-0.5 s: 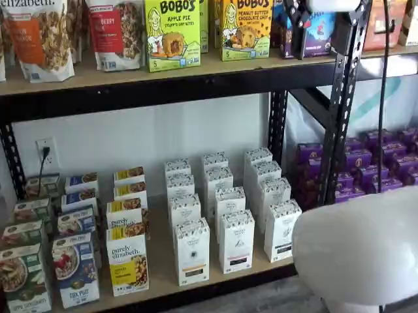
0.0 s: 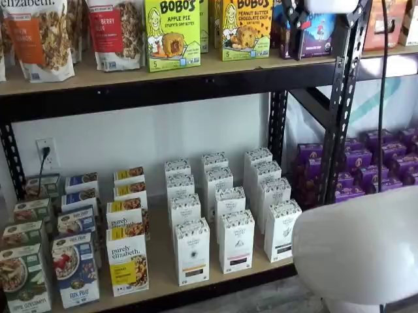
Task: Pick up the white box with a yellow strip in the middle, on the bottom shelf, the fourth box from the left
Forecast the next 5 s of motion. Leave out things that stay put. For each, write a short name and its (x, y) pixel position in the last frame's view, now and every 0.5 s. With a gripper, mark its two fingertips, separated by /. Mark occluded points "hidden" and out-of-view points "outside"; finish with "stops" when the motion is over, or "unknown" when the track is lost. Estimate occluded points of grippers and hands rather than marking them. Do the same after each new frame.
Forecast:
gripper: (296, 53)/(337, 51) (287, 63)/(327, 60) (281, 72)/(320, 69) (274, 85)/(311, 81) (262, 99)/(298, 95) (253, 116)/(288, 109) (243, 131)/(277, 125) (235, 143)/(268, 136) (227, 153)/(259, 146) (225, 162)/(255, 156) (223, 168)/(251, 164)

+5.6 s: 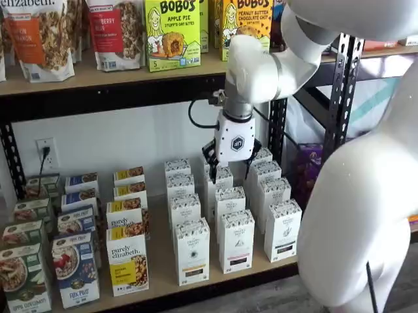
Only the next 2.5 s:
gripper: (215, 178)/(243, 174) (207, 189)/(234, 185) (200, 201)/(227, 195) (195, 208)/(222, 203) (192, 213)/(218, 208) (190, 217)/(216, 212)

